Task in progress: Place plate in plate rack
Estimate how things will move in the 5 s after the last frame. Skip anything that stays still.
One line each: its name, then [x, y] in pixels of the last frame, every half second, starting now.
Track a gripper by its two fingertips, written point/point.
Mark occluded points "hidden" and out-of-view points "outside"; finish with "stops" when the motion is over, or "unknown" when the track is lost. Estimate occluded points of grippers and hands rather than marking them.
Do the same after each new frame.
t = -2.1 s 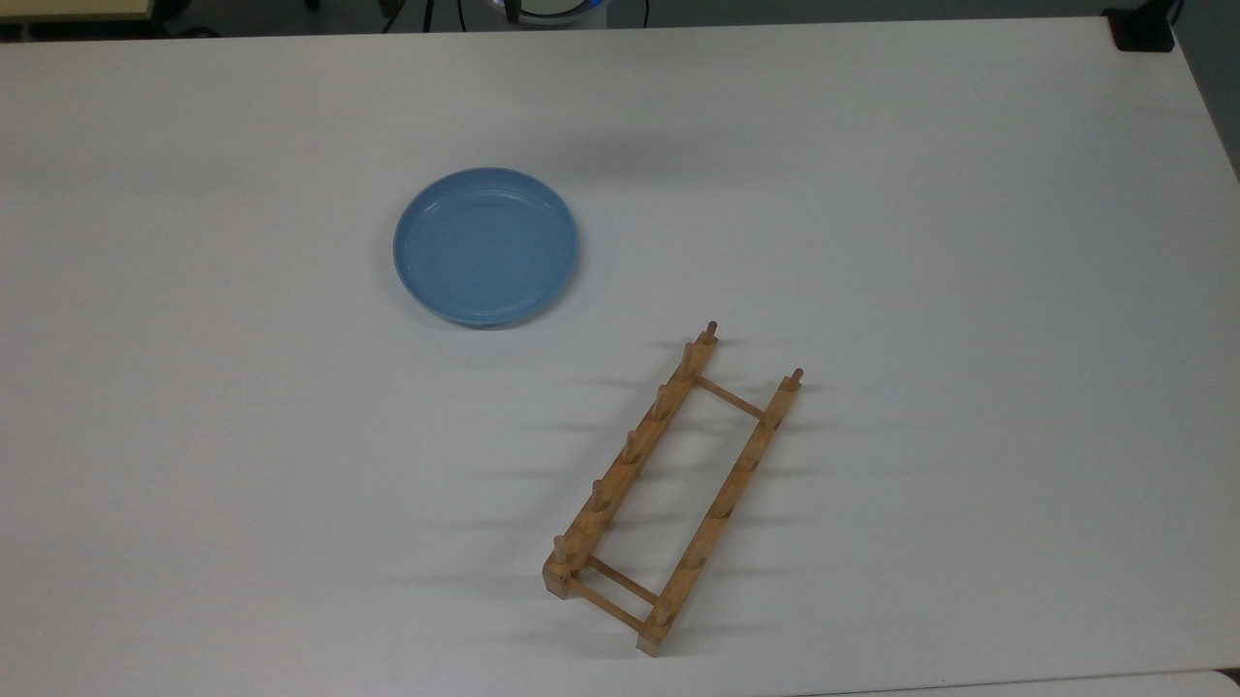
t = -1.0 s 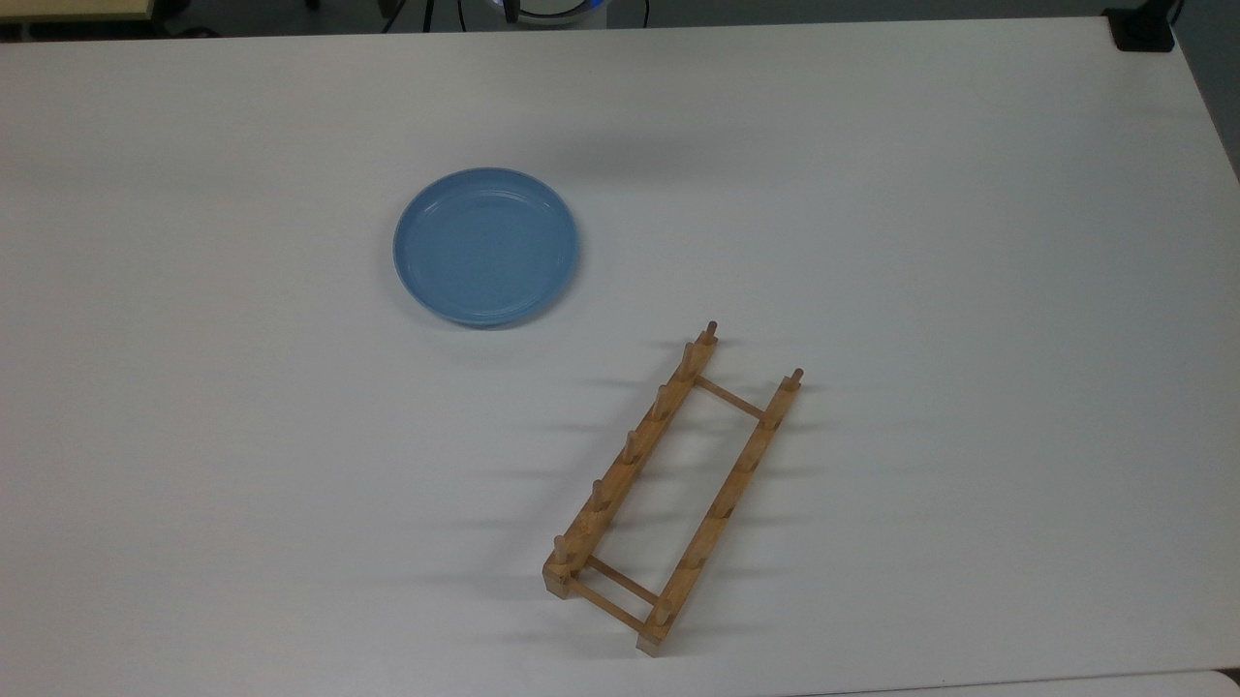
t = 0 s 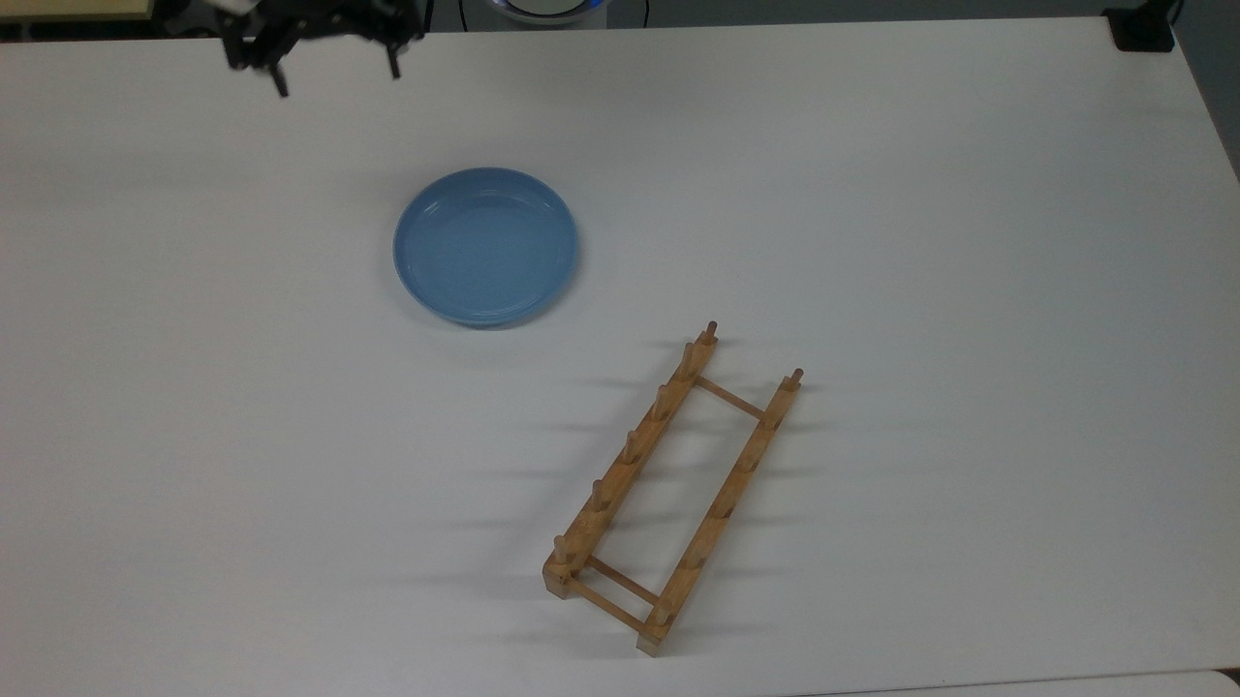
blue plate: [486, 246] [486, 246] [486, 246] [493, 275] [484, 302] [452, 297] [408, 309] [498, 283] [606, 254] [692, 278] [726, 327]
gripper: [291, 90]/[392, 76] [286, 209]/[377, 198] [340, 271]/[415, 269] [382, 286]/[432, 288] [408, 303]/[414, 303] [358, 281]/[363, 281] [251, 252]/[258, 253] [417, 237]/[423, 238] [587, 204]/[589, 205] [693, 243]/[693, 244] [738, 272]/[738, 274]

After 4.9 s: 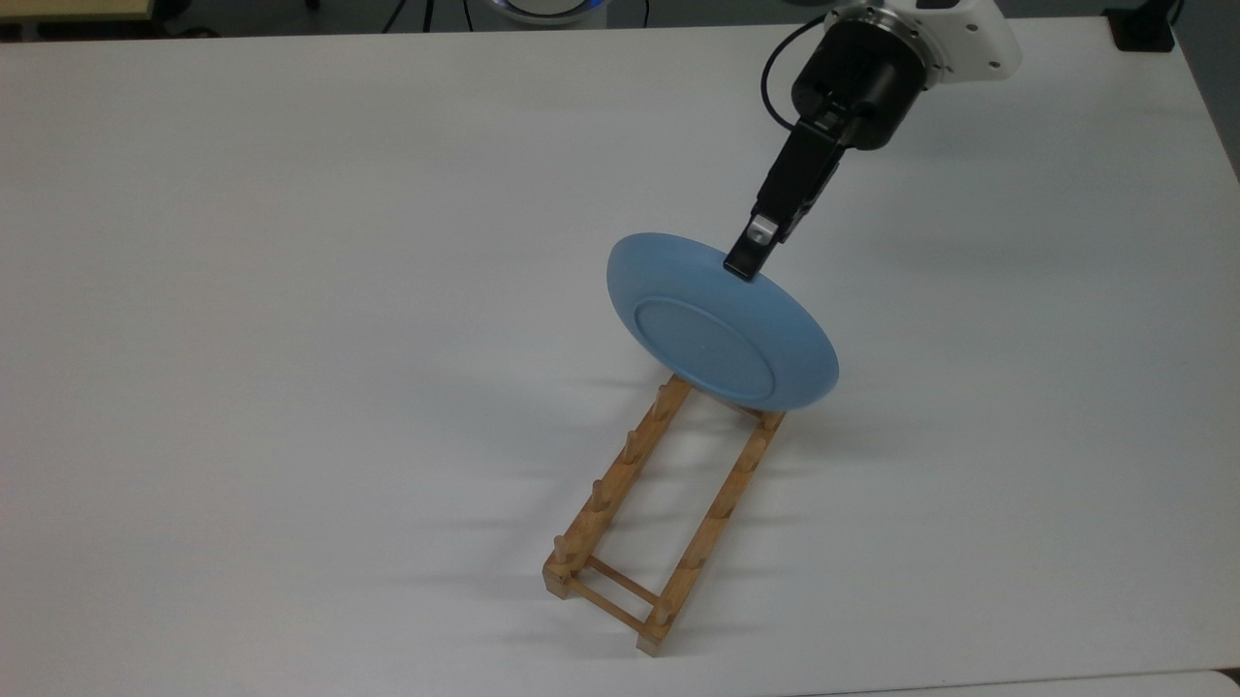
blue plate: [723, 321] [740, 353] [744, 365] [758, 369] [766, 375] [761, 374] [742, 376] [727, 391] stops
gripper: [733, 269]/[733, 271] [755, 309]/[755, 311] [757, 325]/[756, 327] [759, 315]/[761, 329] [765, 286]/[773, 325] [762, 274]/[769, 322] [736, 290]/[740, 336] [741, 303]/[747, 344] [798, 240]/[852, 295] [819, 128]/[924, 155] [730, 83]/[837, 107]

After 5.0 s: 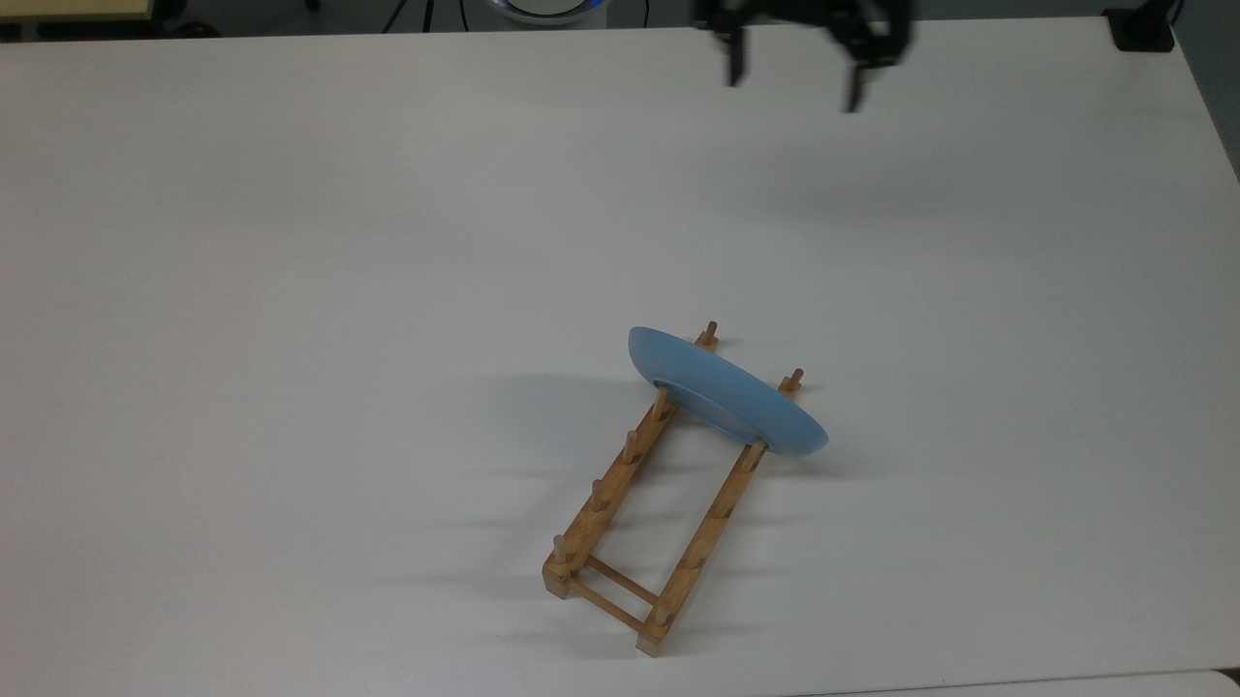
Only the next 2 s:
gripper: [737, 83]/[844, 107] [541, 53]/[636, 84] [354, 32]/[460, 29] stops

